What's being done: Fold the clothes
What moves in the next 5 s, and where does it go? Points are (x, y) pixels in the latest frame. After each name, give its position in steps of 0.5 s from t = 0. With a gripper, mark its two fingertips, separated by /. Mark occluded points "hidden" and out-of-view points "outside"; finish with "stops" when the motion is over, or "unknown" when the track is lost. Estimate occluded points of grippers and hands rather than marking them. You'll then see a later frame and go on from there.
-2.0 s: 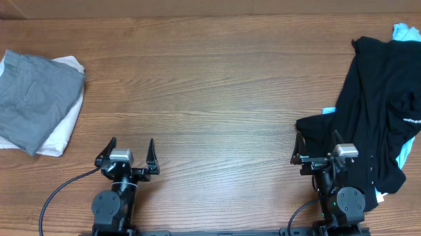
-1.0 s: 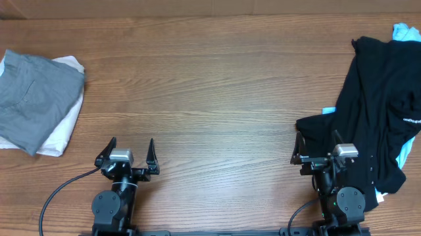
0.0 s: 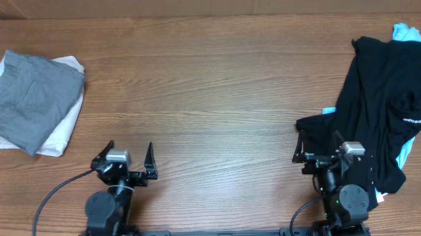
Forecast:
black shirt with white logo: (375, 118) (375, 118) (375, 118) (375, 118) (372, 102) (350, 92) (284, 91) (265, 99) (249, 100) (233, 99) (217, 98)
robot's left gripper: (114, 142)/(150, 143) (114, 137)/(150, 137) (123, 139)/(156, 139) (123, 139)/(156, 138) (123, 138)/(156, 138) (123, 137)/(156, 137) (124, 136)/(157, 136) (134, 123)/(166, 125) (174, 128)/(194, 124) (215, 137)/(218, 135) (156, 121)/(157, 121)
robot's right gripper: (302, 131)/(335, 133) (296, 110)/(329, 116) (289, 130)/(313, 135) (302, 127)/(309, 129) (310, 88)/(310, 88) (244, 85)/(244, 85) (174, 67)/(179, 64) (232, 68)/(262, 64) (285, 82)/(318, 88) (285, 84)/(318, 90) (287, 94)/(320, 101)

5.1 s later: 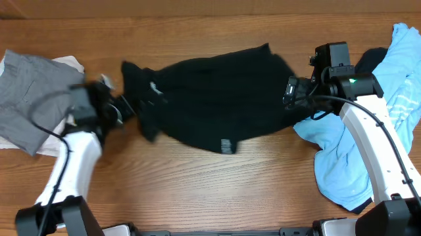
black shirt with white logo: (214, 98) (201, 97) (188, 95) (185, 95) (186, 95) (186, 96) (187, 96) (186, 96) (184, 98) stops
robot's left gripper: (137, 104)/(137, 104) (112, 112)/(137, 95) (173, 110)/(193, 97) (177, 111)/(187, 103) (169, 120)/(182, 107) (174, 112)/(174, 112) (175, 120)/(175, 120) (166, 133)/(166, 133) (139, 151)/(139, 151) (138, 162)/(138, 162) (141, 160)/(141, 160)
robot's right gripper: (287, 94)/(319, 101) (286, 95)/(319, 102) (286, 96)/(319, 102) (286, 96)/(319, 102) (286, 96)/(319, 102) (286, 96)/(319, 102) (286, 97)/(319, 103) (286, 99)/(319, 105) (277, 116)/(308, 123) (263, 139)/(284, 146) (259, 128)/(274, 137)

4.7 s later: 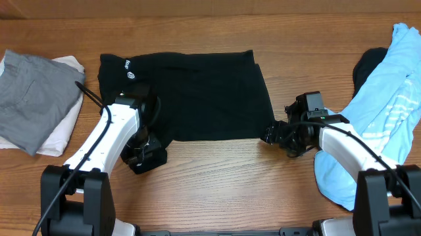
black shirt with white logo: (183, 99) (183, 99) (183, 99) (183, 99) (183, 99) (183, 99) (184, 100) (187, 102) (187, 102) (187, 102) (187, 90)
robot's left gripper: (140, 161)/(140, 161) (142, 159)/(142, 159) (143, 158)/(143, 158) (143, 158)/(143, 158) (143, 158)/(144, 158) (143, 157)/(144, 157) (147, 158)/(148, 158) (138, 158)/(162, 145) (133, 147)/(152, 136) (139, 149)/(149, 145) (150, 142)/(150, 142)
robot's right gripper: (262, 138)/(280, 145) (261, 125)/(273, 134) (271, 122)/(279, 128) (270, 122)/(284, 130) (270, 130)/(287, 139) (262, 126)/(276, 133) (277, 133)/(278, 134) (289, 130)/(290, 131) (289, 130)/(291, 131) (289, 130)/(291, 131) (292, 121)/(292, 121)

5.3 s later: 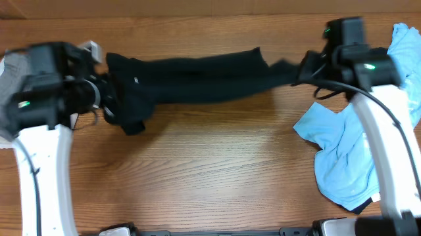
black shirt with white logo: (187, 83) (209, 73) (204, 60) (202, 33) (207, 29) (215, 90) (212, 107) (205, 109) (206, 100) (207, 92) (207, 90)
robot's left gripper: (123, 89)/(123, 88) (90, 31)/(90, 31) (104, 21)/(104, 21) outside (129, 50)/(129, 50) (155, 147)/(155, 147) (140, 167)/(140, 167) (134, 157)/(134, 157) (133, 130)/(133, 130) (136, 109)/(136, 109) (141, 104)/(142, 104)
robot's right gripper: (309, 70)/(309, 70) (354, 31)/(354, 31) (322, 25)/(323, 25) outside (333, 56)/(333, 56) (311, 136)/(311, 136) (306, 161)/(306, 162) (294, 149)/(294, 149) (298, 131)/(298, 131) (295, 109)/(295, 109) (294, 104)/(294, 104)

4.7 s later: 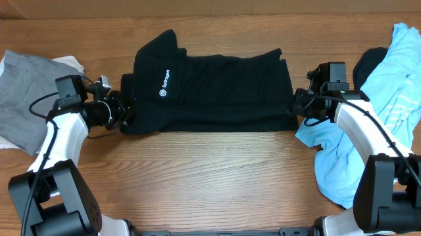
robot's left gripper: (139, 106)/(140, 105) (134, 102)/(139, 97) (159, 116)/(171, 110) (154, 123)/(171, 124) (156, 125)/(169, 127) (156, 126)/(170, 129) (160, 131)/(160, 131) (158, 104)/(160, 104) (159, 95)/(164, 96) (134, 84)/(153, 83) (145, 116)/(161, 116)
robot's right gripper: (294, 106)/(294, 106) (294, 104)/(294, 104) (294, 105)/(294, 105) (294, 107)/(294, 107) (294, 107)/(294, 107) (294, 107)/(294, 107) (294, 107)/(294, 107) (294, 102)/(294, 102) (290, 90)/(298, 92) (290, 108)/(304, 112) (289, 119)/(301, 123)

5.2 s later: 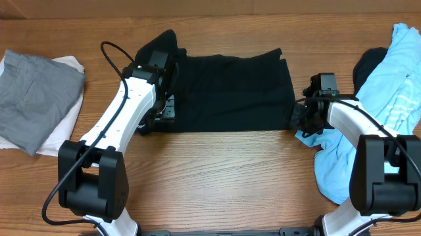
black shirt with white logo: (207, 90) (210, 94) (212, 98) (213, 98) (214, 98) (212, 98) (212, 98) (212, 98) (212, 98) (210, 100) (202, 107)
robot's left gripper: (148, 120)/(164, 119) (152, 134)/(168, 133) (160, 132)/(177, 133) (146, 125)/(163, 124) (157, 124)/(157, 124) (148, 97)/(154, 95) (136, 104)/(144, 99) (109, 120)/(124, 109) (131, 122)/(133, 121) (106, 127)/(106, 127) (93, 139)/(101, 134)
robot's right gripper: (293, 125)/(295, 125) (305, 142)/(306, 142) stops

